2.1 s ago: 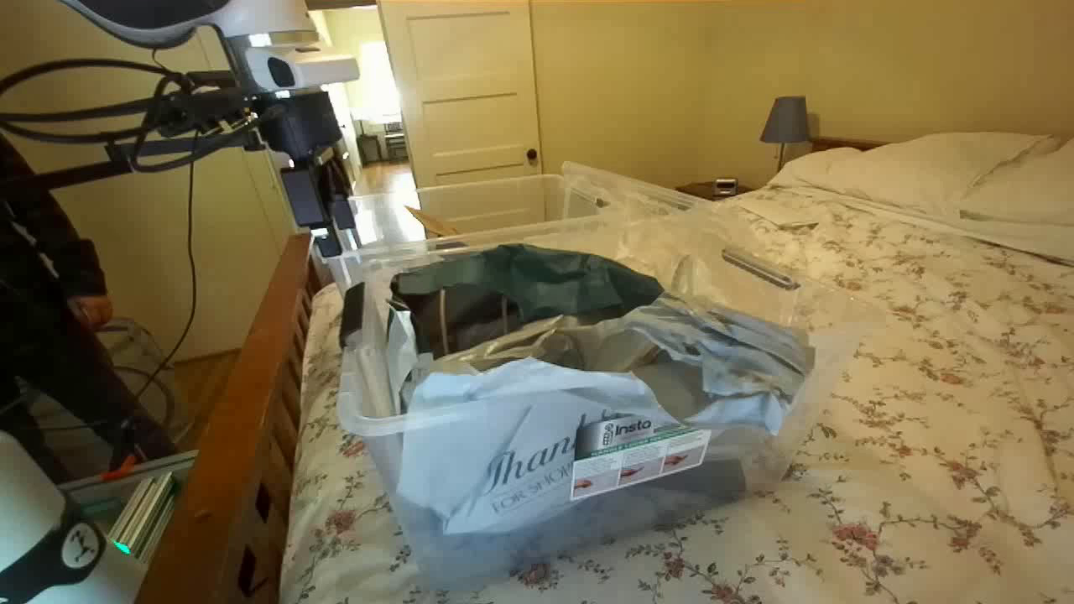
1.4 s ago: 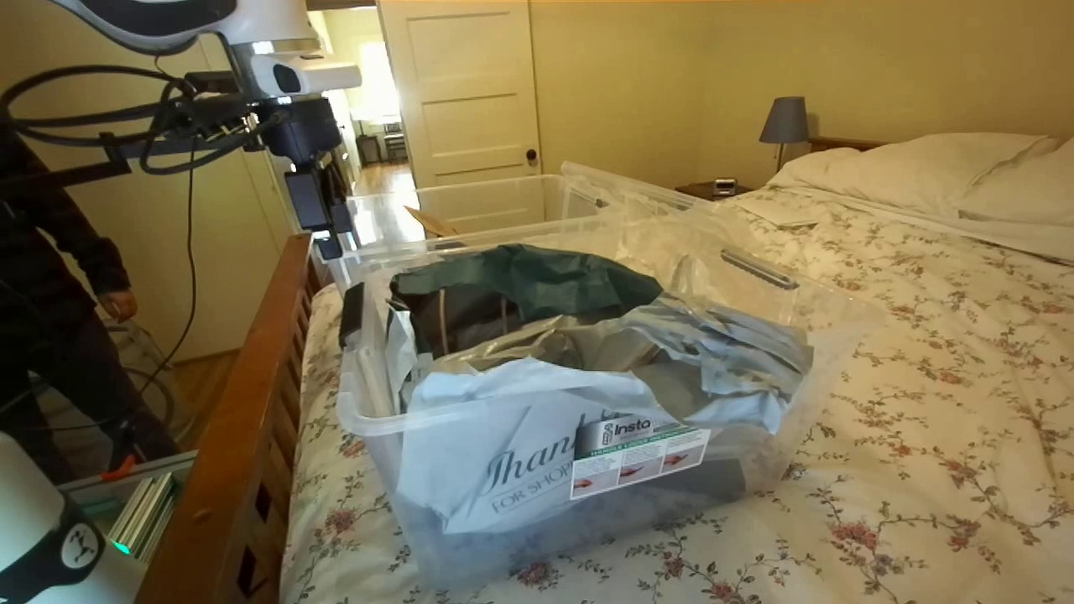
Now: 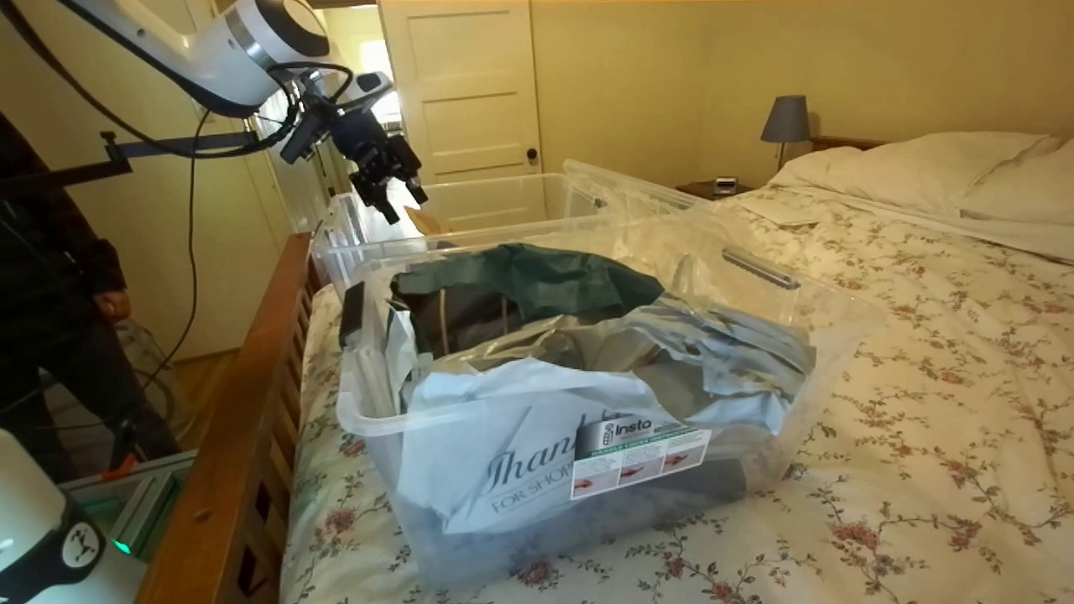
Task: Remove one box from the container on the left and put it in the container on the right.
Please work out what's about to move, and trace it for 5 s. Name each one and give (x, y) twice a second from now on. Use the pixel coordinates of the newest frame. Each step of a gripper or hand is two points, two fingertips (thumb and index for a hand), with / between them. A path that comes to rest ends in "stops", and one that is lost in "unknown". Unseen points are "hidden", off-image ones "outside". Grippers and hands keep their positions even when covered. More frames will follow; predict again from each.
brown cardboard box: (453, 253) (453, 253) (453, 253) (460, 252) (479, 245) (500, 231) (513, 226) (519, 228) (535, 234) stops
human hand on the right: (104, 315)/(114, 322) (117, 314)/(126, 321) (134, 312)/(143, 320) (140, 321)/(147, 330) (138, 333)/(144, 341) (161, 325)/(165, 334) (171, 323)/(175, 331) stops
gripper: (423, 202)/(398, 220) (389, 228)/(363, 235) (391, 227)/(362, 228) (417, 242)/(400, 236) (475, 201)/(459, 193) (524, 225)/(502, 219) (541, 223)/(520, 223) (545, 195)/(531, 203) (524, 249)/(516, 246) (495, 239)/(489, 230) (529, 248)/(519, 230)

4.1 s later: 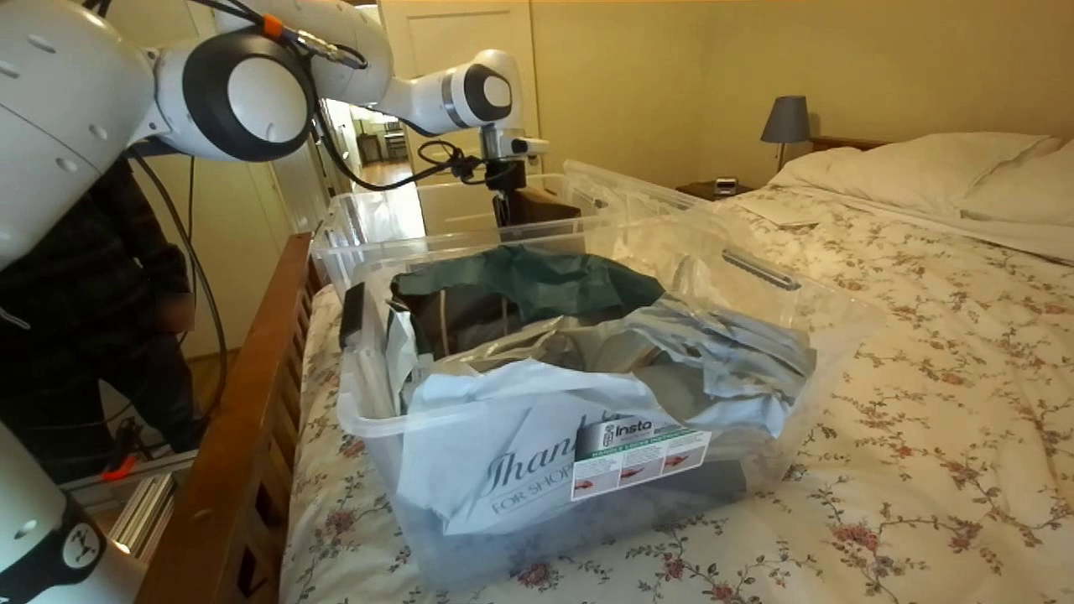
brown cardboard box: (540, 237) (540, 237) (540, 238) (540, 238) (534, 238) (532, 238) (531, 239) (529, 240) (524, 243) (515, 249) (508, 251)
gripper: (518, 250)/(511, 245) (498, 240)/(493, 229) (539, 247)/(527, 228) (522, 259)/(510, 244) (496, 261)/(486, 247) (495, 254)/(480, 237) (510, 258)/(495, 240) (507, 274)/(495, 255) (494, 256)/(478, 238) (483, 283)/(471, 263) (463, 280)/(450, 257)

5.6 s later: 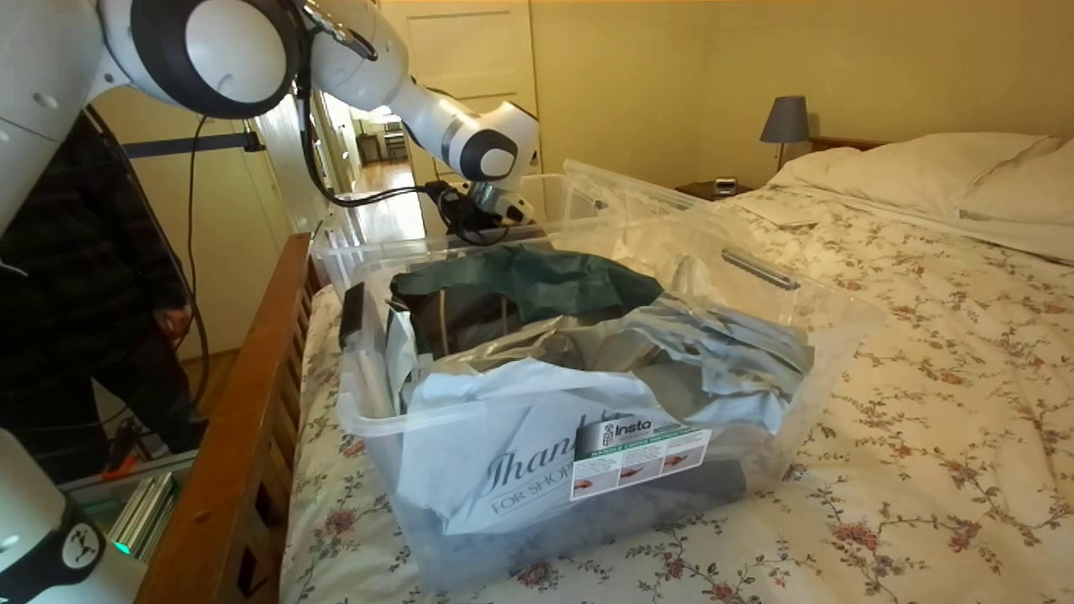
brown cardboard box: (510, 253) (518, 252) (526, 249) (534, 246) (543, 242) (547, 239) (547, 239) (548, 239) (543, 241) (531, 240) (529, 226)
gripper: (468, 291)/(450, 267) (475, 286)/(458, 263) (487, 288)/(475, 267) (482, 283)/(476, 269) (474, 274)/(474, 272) (476, 288)/(473, 281) (483, 295)/(474, 279) (478, 290)/(470, 270) (468, 262)/(463, 253) (467, 247)/(467, 246) (457, 200)/(456, 199)

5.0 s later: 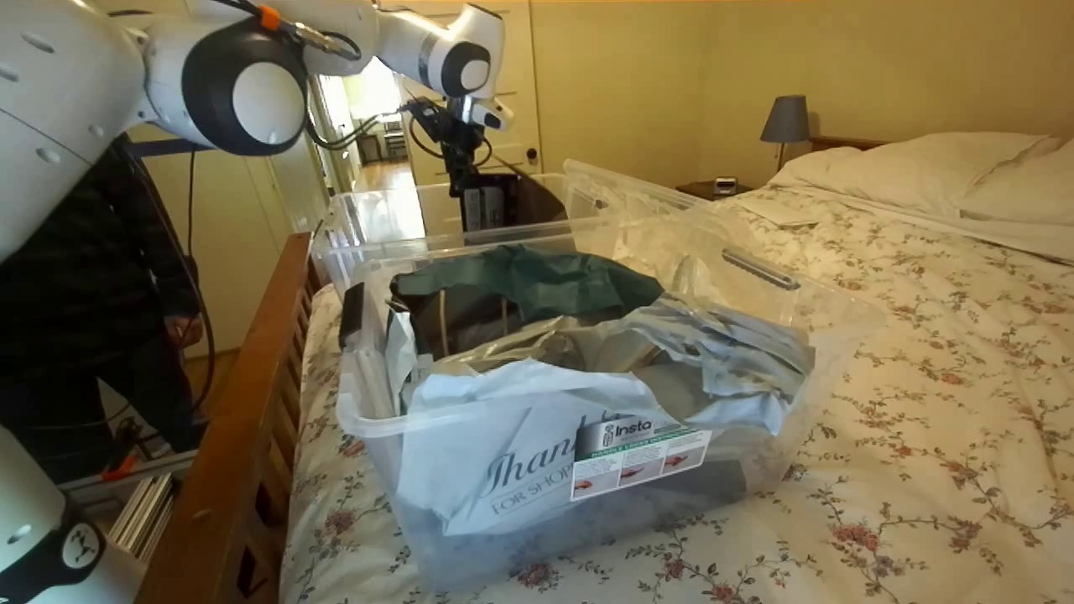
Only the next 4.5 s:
flat blue product box: (488, 213) (482, 138) (511, 82) (554, 31) (602, 12) (606, 35) (592, 101) (592, 146) (617, 180) (635, 239)
brown cardboard box: (529, 226) (543, 228) (524, 235) (509, 241) stops
human hand on the right: (175, 336)/(183, 346) (176, 336)/(183, 344) (175, 334)/(180, 344) (173, 332)/(177, 343) (168, 330)/(176, 342) (167, 329)/(176, 339) (164, 325)/(175, 336) (164, 322)/(175, 331) (164, 318)/(175, 327) (156, 314)/(165, 325)
human hand on the left: outside outside outside outside outside outside outside (2, 302)/(7, 310) (11, 321)/(29, 334) outside
gripper: (457, 200)/(456, 199) (443, 132)/(443, 131) (462, 118)/(461, 117) (499, 30)/(499, 30) (544, 29)/(544, 29) (538, 53)/(539, 53) (525, 103)/(525, 103) (513, 144)/(514, 144) (561, 159)/(561, 158) (608, 201)/(608, 200)

